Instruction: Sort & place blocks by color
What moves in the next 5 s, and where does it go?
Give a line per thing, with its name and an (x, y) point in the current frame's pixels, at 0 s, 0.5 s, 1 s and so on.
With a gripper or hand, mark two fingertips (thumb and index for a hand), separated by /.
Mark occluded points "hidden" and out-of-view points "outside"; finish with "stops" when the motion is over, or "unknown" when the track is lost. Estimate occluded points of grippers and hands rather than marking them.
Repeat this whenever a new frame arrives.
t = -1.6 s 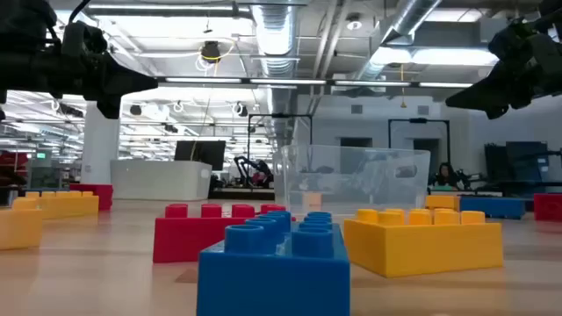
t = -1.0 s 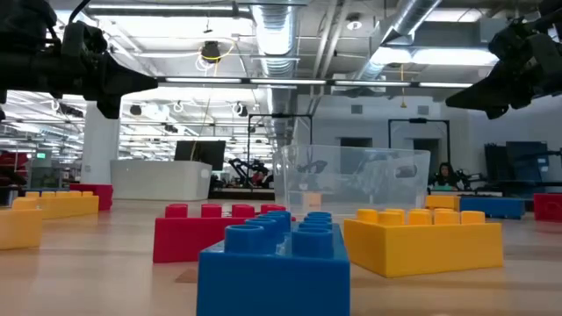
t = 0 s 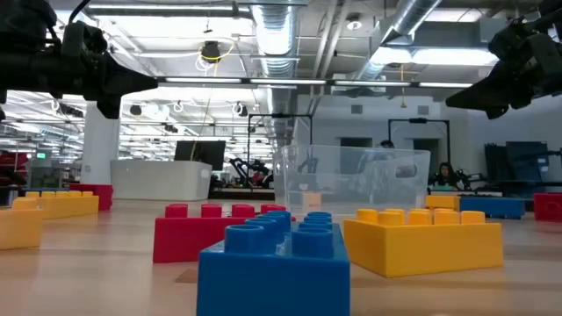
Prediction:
robot's right gripper: (446, 103)/(446, 104) (446, 103)/(446, 104) (446, 103)/(446, 104) (446, 103)/(446, 104) (446, 103)/(446, 104) (446, 103)/(446, 104) (446, 103)/(446, 104) (446, 103)/(446, 104) (448, 108)/(447, 109) (439, 61)/(439, 63) (440, 53)/(439, 55)

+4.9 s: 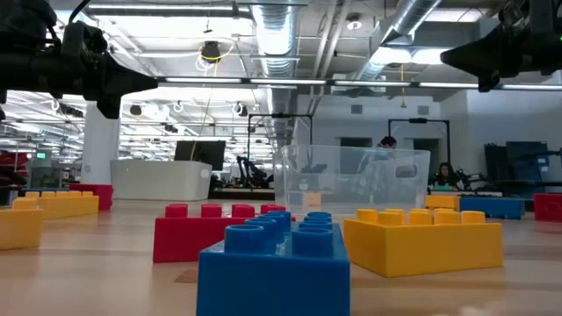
yellow building block: (442, 204) (442, 204) (442, 204) (442, 204) (442, 204) (442, 203) (444, 203) (445, 202) (440, 180) (474, 106) (536, 41)
robot's right gripper: (439, 57)/(439, 59) (444, 26)/(444, 29) (429, 78)/(430, 80) (424, 114)/(427, 116) (430, 151)/(443, 152) (431, 190)/(446, 188) (427, 201)/(441, 200) (429, 202)/(439, 202) (428, 191)/(433, 191) (431, 97)/(431, 105) outside

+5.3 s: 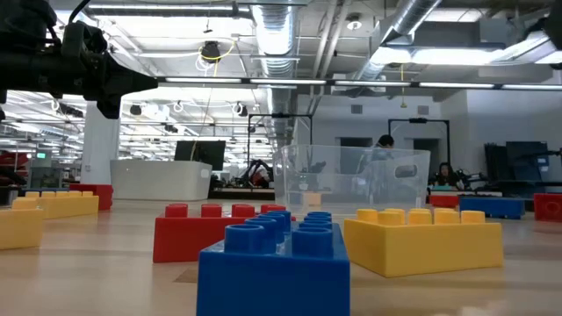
robot's left gripper: (157, 87)/(157, 87) (157, 87)/(157, 87) (157, 87)/(157, 87) (157, 87)/(157, 87) (157, 78)/(157, 78) (153, 44)/(153, 44) (179, 58)/(179, 58) (182, 92)/(182, 91) (245, 119)/(249, 122) (277, 162)/(276, 168) (287, 178)/(282, 183)
robot's right gripper: outside outside (464, 16)/(446, 41) (372, 18)/(368, 33) outside (377, 9)/(373, 21) (373, 13)/(370, 25) (376, 16)/(372, 28) (375, 14)/(371, 26) (375, 25)/(372, 36) (377, 33)/(374, 45)

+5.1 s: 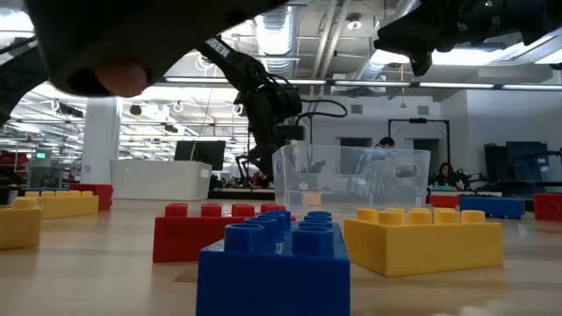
blue building block: hidden hidden hidden hidden hidden (257, 171) (227, 137) (216, 113) (280, 93) (318, 122) (331, 188)
human hand: (126, 90)/(83, 75) (147, 160)/(101, 127) (4, 237)/(0, 193) outside outside outside outside outside outside outside outside
robot's left gripper: (286, 180)/(281, 184) (289, 187)/(281, 192) (285, 194)/(279, 196) (275, 195)/(273, 196) (250, 193)/(248, 192) (243, 164)/(242, 163) (211, 138)/(209, 139) (188, 121)/(187, 120) (273, 88)/(272, 84) (303, 142)/(304, 139) (297, 136)/(299, 133)
robot's right gripper: (377, 34)/(374, 45) (377, 34)/(374, 45) (375, 36)/(372, 47) (375, 37)/(373, 48) (375, 37)/(373, 48) (376, 37)/(373, 48) (377, 26)/(374, 38) (375, 14)/(372, 27) (365, 35)/(364, 46) (364, 35)/(363, 46) (365, 41)/(364, 52)

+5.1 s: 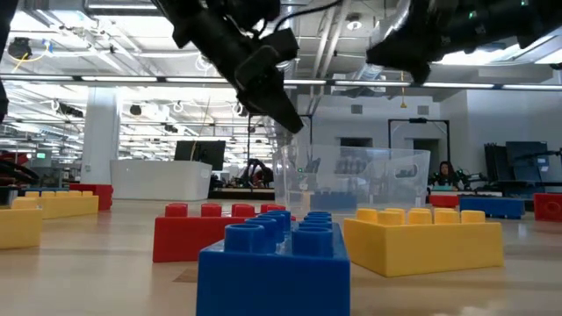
red building block: (551, 207) (551, 207) (551, 207) (551, 207) (551, 207) (551, 207) (551, 207) (551, 207) (554, 182) (431, 47) (353, 25)
robot's left gripper: (296, 127)/(299, 124) (291, 106)/(293, 103) (274, 63)/(274, 56) (238, 55)/(238, 47) (214, 47)/(213, 39) (214, 52)/(213, 43) (213, 59)/(212, 50) (213, 60)/(212, 51) (213, 59)/(212, 51) (223, 56)/(219, 44) (271, 59)/(270, 33)
robot's right gripper: (366, 56)/(367, 65) (395, 127)/(401, 131) (411, 146)/(419, 149) (488, 147)/(491, 154) outside outside outside outside outside (432, 57)/(430, 67) (346, 38)/(347, 44)

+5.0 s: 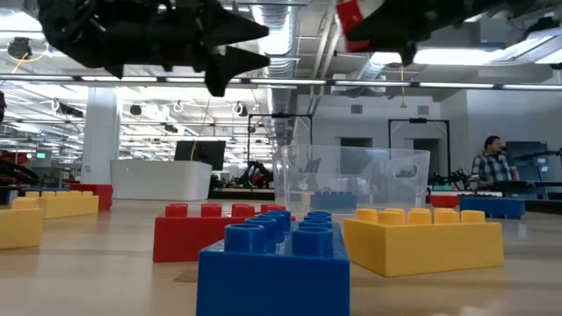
red building block: (353, 25) (318, 34) (303, 36) (290, 48) (239, 93) (202, 139) (198, 163) hidden hidden hidden hidden
robot's left gripper: (271, 59)/(270, 33) (301, 69)/(305, 40) (308, 45)/(309, 13) (308, 42)/(308, 37) (247, 91)/(250, 91) (205, 138)/(208, 137) (202, 161)/(208, 159) (200, 127)/(211, 124) (182, 76)/(185, 65) (162, 84)/(161, 77) (143, 104)/(143, 101)
robot's right gripper: (346, 38)/(347, 44) (311, 48)/(312, 55) (291, 45)/(293, 55) (293, 57)/(295, 71) (326, 51)/(327, 76) (328, 59)/(329, 82) (329, 58)/(330, 82) (332, 64)/(333, 87) (331, 64)/(332, 86) (318, 37)/(318, 61) (318, 46)/(319, 67)

